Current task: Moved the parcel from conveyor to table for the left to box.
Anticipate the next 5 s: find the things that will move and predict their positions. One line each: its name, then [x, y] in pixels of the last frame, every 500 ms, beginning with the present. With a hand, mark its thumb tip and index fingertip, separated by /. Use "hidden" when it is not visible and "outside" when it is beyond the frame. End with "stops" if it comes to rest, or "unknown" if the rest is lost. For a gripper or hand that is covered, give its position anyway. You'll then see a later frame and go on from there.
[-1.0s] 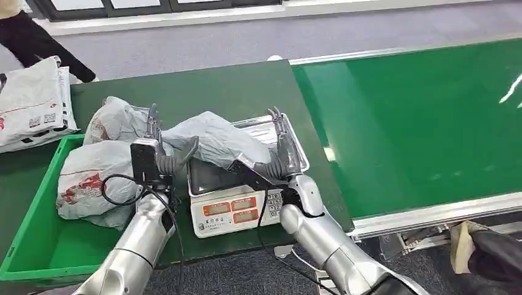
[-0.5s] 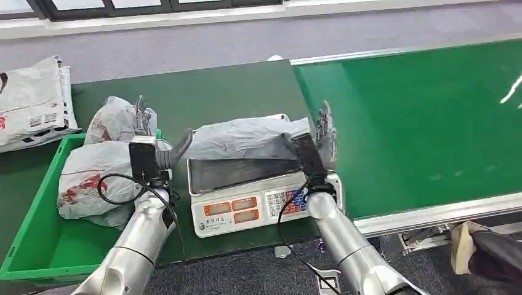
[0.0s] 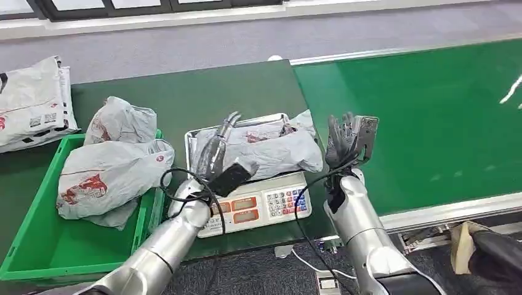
grey plastic parcel: [256, 148] [258, 149] [260, 150] [263, 152] [230, 98] [179, 73] [139, 99] [116, 146] [99, 183] [103, 176] [101, 177]
left robot hand: [254, 166]/[238, 113] [254, 160]/[244, 117] [255, 154]/[249, 120] [256, 148]/[254, 123] [218, 110]/[208, 82] [172, 90]/[158, 59] [141, 113]/[126, 85] [124, 158]/[107, 136] [111, 183]/[84, 163] [121, 137]/[65, 108] [156, 131]/[108, 99]
right robot hand: [331, 121]/[347, 113] [328, 126]/[344, 118] [325, 131]/[340, 124] [321, 137]/[336, 129] [324, 135]/[340, 129] [328, 136]/[343, 132] [337, 143]/[352, 139] [349, 153]/[364, 148] [359, 161]/[375, 156] [357, 155]/[373, 151] [337, 133]/[353, 126]

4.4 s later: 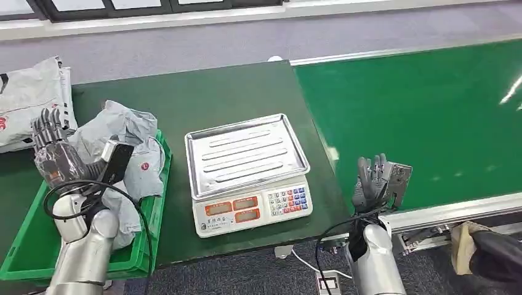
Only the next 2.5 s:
left robot hand: [114, 138]/[56, 109] [149, 132]/[100, 101] [184, 127]/[143, 93] [219, 121]/[187, 85] [221, 125]/[187, 90] [217, 124]/[185, 93]
right robot hand: [361, 160]/[377, 156] [341, 138]/[357, 131] [320, 116]/[337, 106] [299, 94]/[316, 81] [286, 103]/[308, 89] [283, 108]/[305, 92]

